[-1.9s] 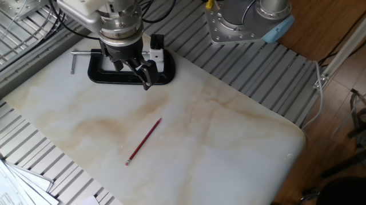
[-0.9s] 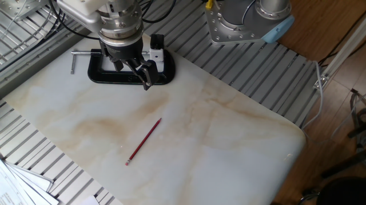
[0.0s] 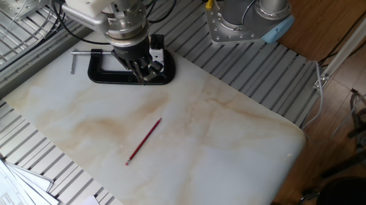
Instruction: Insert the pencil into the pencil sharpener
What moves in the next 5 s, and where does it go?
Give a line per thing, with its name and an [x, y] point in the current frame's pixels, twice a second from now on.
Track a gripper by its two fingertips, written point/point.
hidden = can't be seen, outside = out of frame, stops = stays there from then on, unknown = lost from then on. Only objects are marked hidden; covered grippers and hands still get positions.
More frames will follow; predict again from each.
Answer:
gripper: [146, 82]/[143, 81] [147, 90]/[140, 87] [143, 101]/[135, 98] [145, 120]/[134, 115] [145, 130]/[135, 126] [141, 148]/[133, 144] [139, 151]/[130, 147] [138, 148]/[129, 144] [140, 148]/[133, 144] [144, 146]/[136, 142] [145, 147]/[138, 142]

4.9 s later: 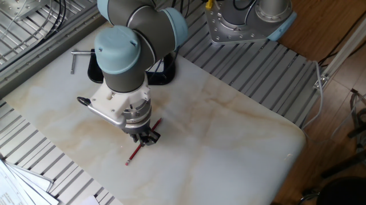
red pencil: [144, 142] [144, 142] [144, 142] [144, 142] [143, 142] [141, 141] [139, 140] [141, 130] [147, 124] [153, 120] [160, 114]
gripper: [145, 146]/[137, 142] [145, 150]/[139, 146] [144, 150]/[138, 147] [143, 151]/[138, 148] [143, 151]/[138, 148] [139, 148]/[139, 148] [138, 146]/[138, 146] [141, 136]/[140, 136] [146, 130]/[145, 130] [156, 125]/[156, 125] [161, 122]/[160, 122]

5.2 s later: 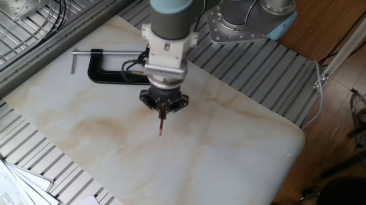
red pencil: [163, 112] [165, 104] [166, 95] [164, 91] [161, 88] [160, 88] [160, 87] [160, 85] stops
gripper: [164, 118]/[163, 117] [167, 111]/[166, 111] [168, 101]/[167, 101] [166, 94]/[166, 94] [162, 91]/[162, 91] [160, 91]/[159, 91] [160, 90]/[159, 90] [161, 89]/[160, 89] stops

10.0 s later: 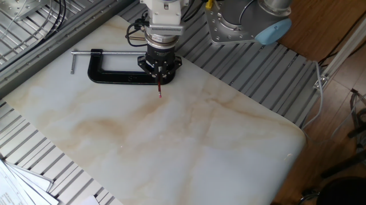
red pencil: [159, 78] [160, 77] [160, 75] [160, 74] [159, 72] [159, 71] [158, 70] [157, 69] [157, 69] [156, 71] [156, 72]
gripper: [159, 81]/[159, 81] [160, 80]/[159, 80] [160, 79]/[159, 79] [160, 77]/[160, 77] [160, 76]/[159, 76] [159, 74]/[159, 74] [159, 74]/[158, 74] [157, 73]/[156, 73] [156, 73]/[156, 73] [159, 73]/[157, 73] [164, 71]/[152, 71]

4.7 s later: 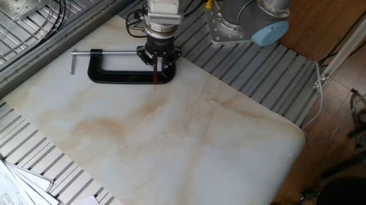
gripper: [164, 72]/[153, 72] [164, 70]/[152, 70] [157, 72]/[156, 72] [160, 76]/[159, 76] [168, 83]/[167, 83] [169, 88]/[168, 88] [173, 94]/[173, 94] stops

